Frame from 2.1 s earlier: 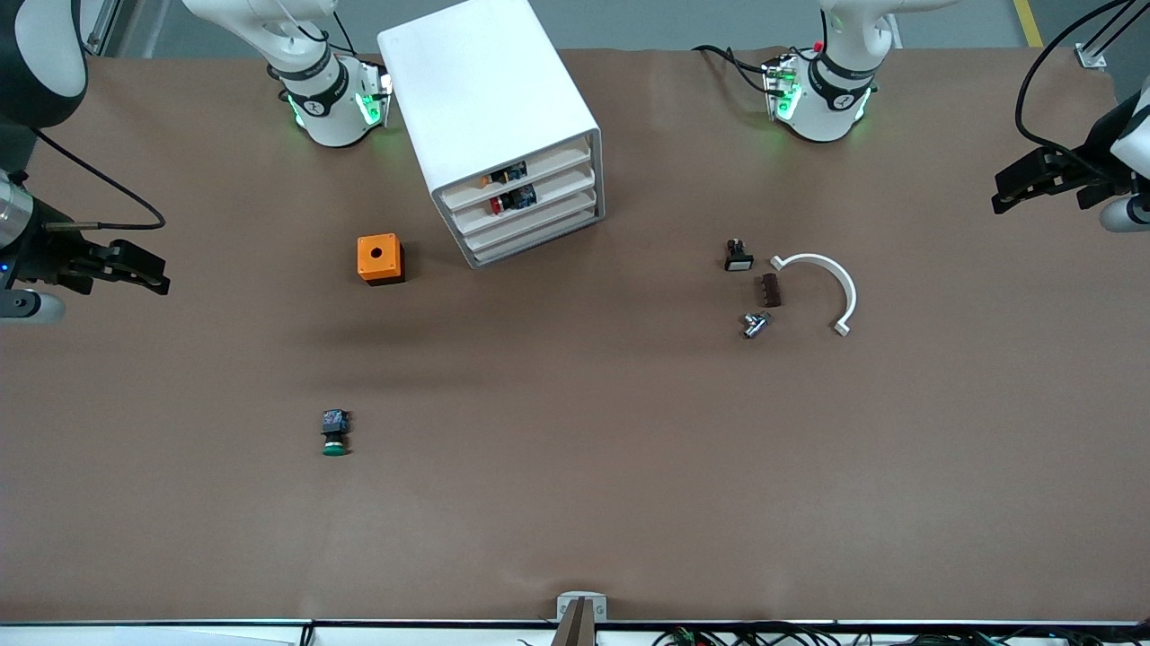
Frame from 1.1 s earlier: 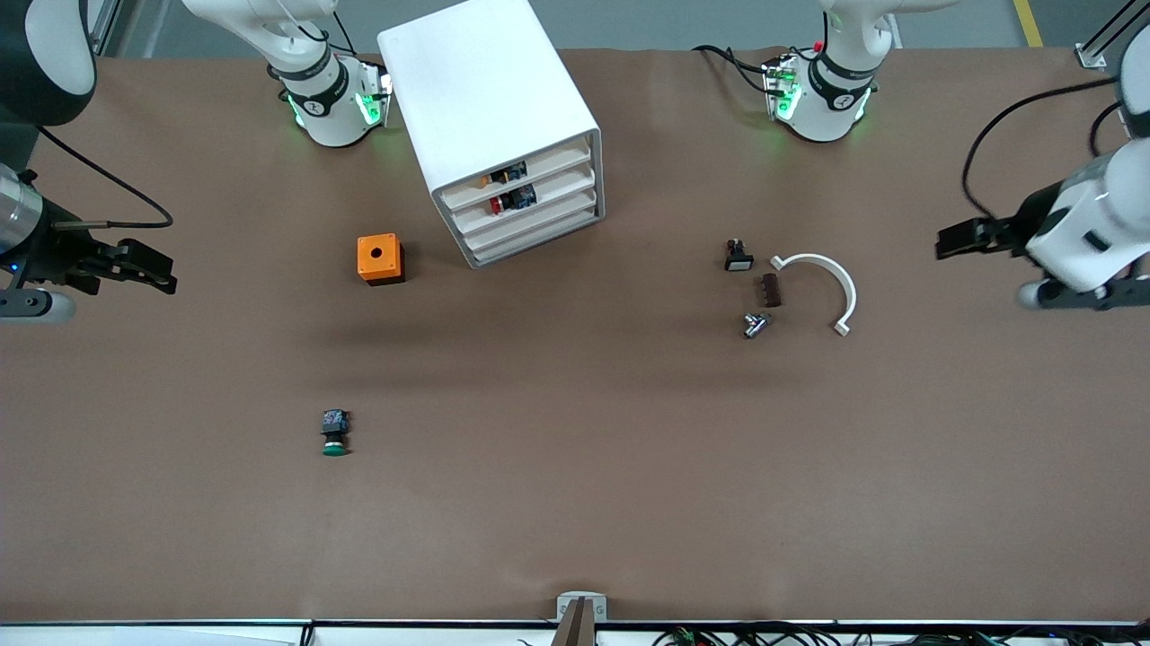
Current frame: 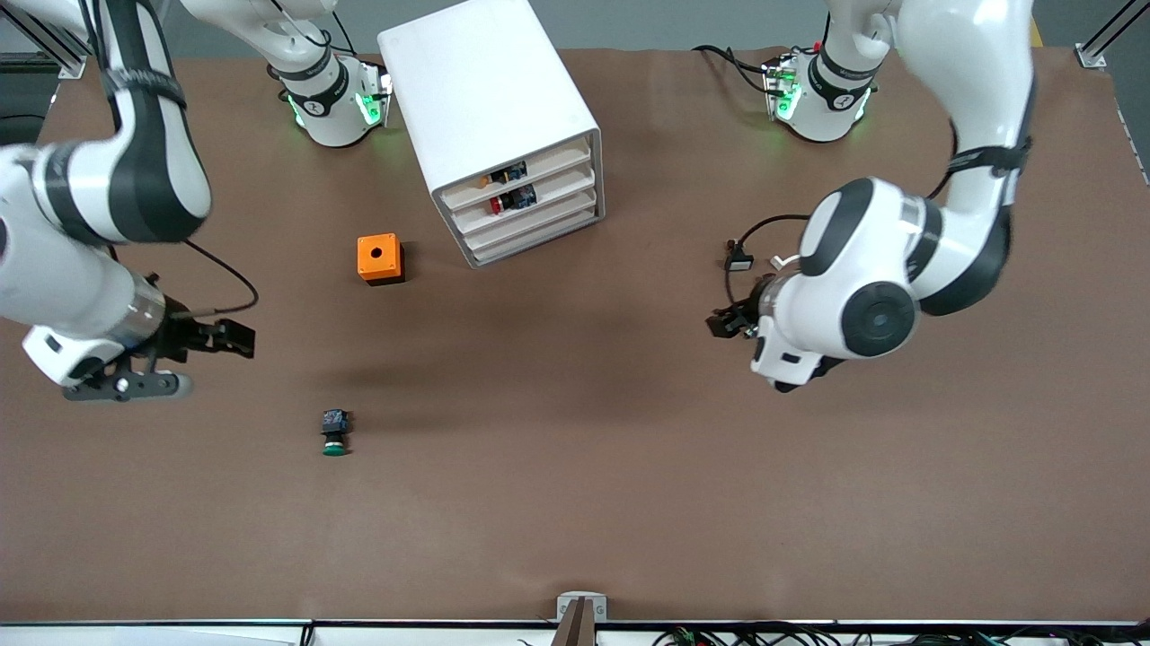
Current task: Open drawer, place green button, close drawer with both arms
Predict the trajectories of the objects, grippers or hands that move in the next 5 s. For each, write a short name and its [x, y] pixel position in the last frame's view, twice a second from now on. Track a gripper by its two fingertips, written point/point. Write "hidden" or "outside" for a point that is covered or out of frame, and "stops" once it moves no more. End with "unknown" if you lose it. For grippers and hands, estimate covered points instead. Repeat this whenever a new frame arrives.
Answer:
green push button: [334, 432] [334, 432] [334, 432] [334, 432] [334, 432] [334, 434] [336, 436] [351, 425] [389, 393] [442, 347] [514, 293]
white drawer: [516, 183] [516, 183] [516, 183] [516, 183] [516, 183] [516, 183] [516, 183] [517, 186] [525, 204] [540, 240] [543, 248]
robot's left gripper: [715, 315]/[764, 286] [661, 320]/[693, 277] [616, 310]/[628, 263] [597, 294]/[599, 250] [571, 277]/[567, 243] [548, 249]/[540, 224] [533, 233]/[526, 214] [531, 226]/[528, 219] [544, 255]/[542, 250] [556, 287]/[554, 282] [554, 303]/[551, 293]
robot's right gripper: [189, 358]/[251, 354] [240, 394]/[293, 390] [276, 419]/[327, 415] [304, 423]/[351, 421] [322, 421]/[351, 420] [328, 422]/[348, 421] [326, 422]/[347, 423] [351, 407]/[372, 411] [389, 368]/[409, 378] [454, 322]/[471, 337] [516, 276]/[530, 294]

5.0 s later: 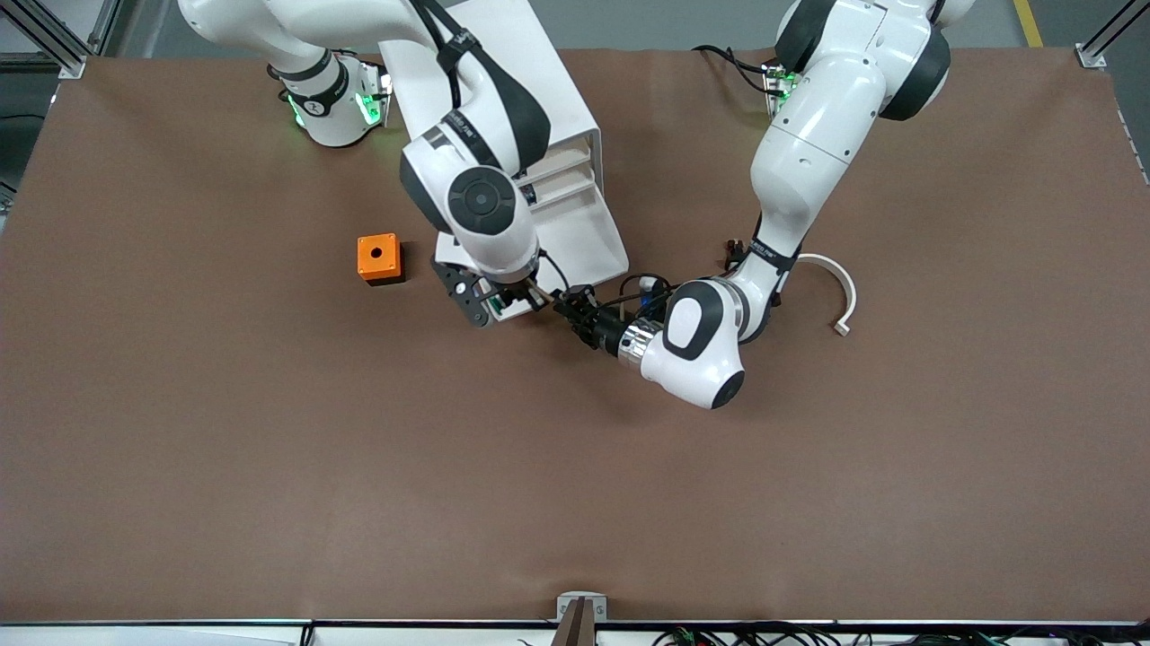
white drawer: [543, 248] [543, 248] [543, 248] [543, 248] [543, 248] [543, 248] [543, 248] [537, 235] [527, 210] [517, 186] [516, 183]
robot's left gripper: [554, 303]/[551, 293] [581, 325]/[573, 290] [647, 341]/[644, 299] [699, 351]/[706, 299] [696, 354]/[722, 307] [652, 368]/[685, 328] [569, 330]/[611, 303] [554, 322]/[596, 299] [538, 292]/[580, 273] [517, 247]/[559, 232] [514, 234]/[556, 220]
robot's right gripper: [516, 276]/[530, 294] [540, 263]/[551, 281] [541, 262]/[551, 281] [533, 259]/[553, 296] [466, 309]/[497, 350] [349, 337]/[392, 372] [206, 337]/[258, 357] [102, 293]/[164, 301] [109, 269]/[171, 276] [101, 262]/[169, 268] [93, 258]/[163, 264]

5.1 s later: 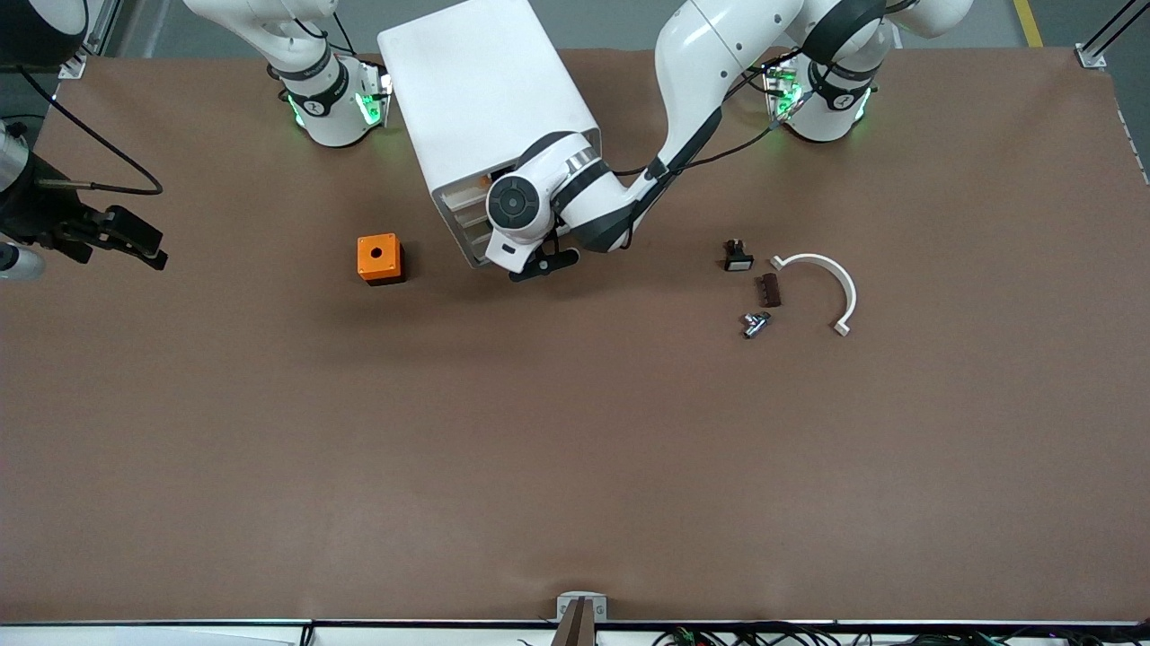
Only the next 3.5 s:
robot's left gripper: [514, 234]/[556, 220] [530, 268]/[574, 250] [644, 343]/[692, 312] [765, 344]/[822, 315] [877, 300]/[943, 274] [919, 256]/[992, 234] [959, 224]/[1035, 206] [973, 205]/[1048, 190]

